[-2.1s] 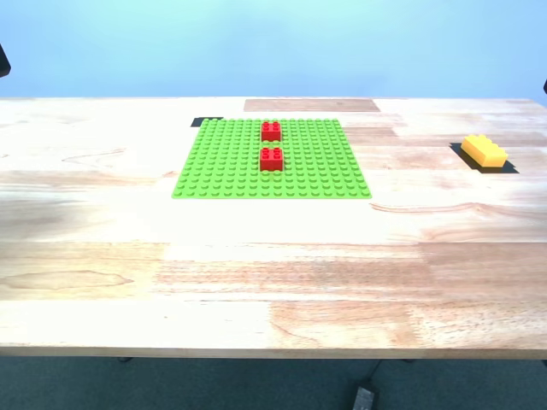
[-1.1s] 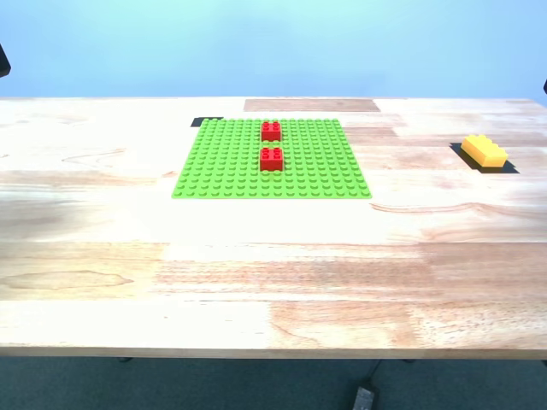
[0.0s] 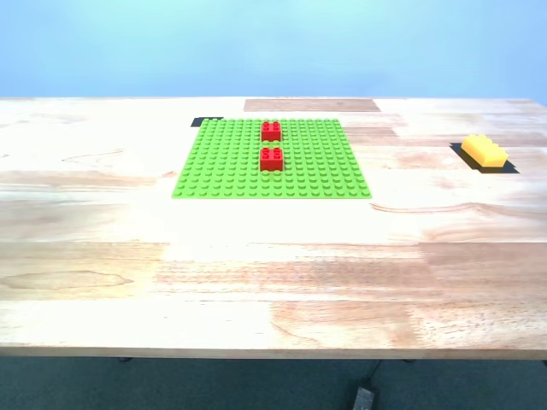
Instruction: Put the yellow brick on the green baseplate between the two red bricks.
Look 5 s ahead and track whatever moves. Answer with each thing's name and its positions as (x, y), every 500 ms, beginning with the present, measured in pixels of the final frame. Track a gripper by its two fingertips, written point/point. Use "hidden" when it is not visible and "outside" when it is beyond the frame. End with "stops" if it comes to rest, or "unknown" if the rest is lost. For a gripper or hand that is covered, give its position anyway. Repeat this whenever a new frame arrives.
yellow brick: (485, 151) (485, 151) (485, 151) (485, 151) (485, 151) (483, 147) (481, 140) (478, 133) (408, 83) (323, 81) (273, 114)
right gripper: outside outside (530, 21)/(545, 23) (485, 108)/(531, 106) (470, 141)/(510, 139) (466, 145)/(500, 142) (465, 138)/(493, 134) (463, 130)/(486, 126) (398, 85)/(412, 79) (316, 85)/(323, 77) (269, 121)/(272, 111)

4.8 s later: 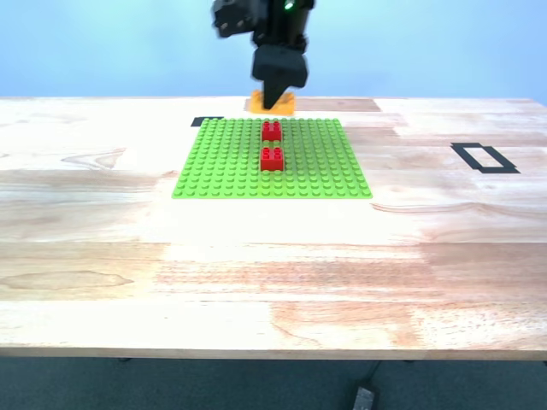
yellow brick: (272, 102) (275, 132) (271, 143) stops
right gripper: (268, 108)/(271, 99) (270, 140)/(273, 129) (267, 150)/(270, 139) (266, 150)/(269, 138) (263, 139)/(267, 129) (266, 132)/(269, 125) (273, 136)/(274, 131) (271, 139)/(272, 135) (268, 113)/(270, 109) outside outside

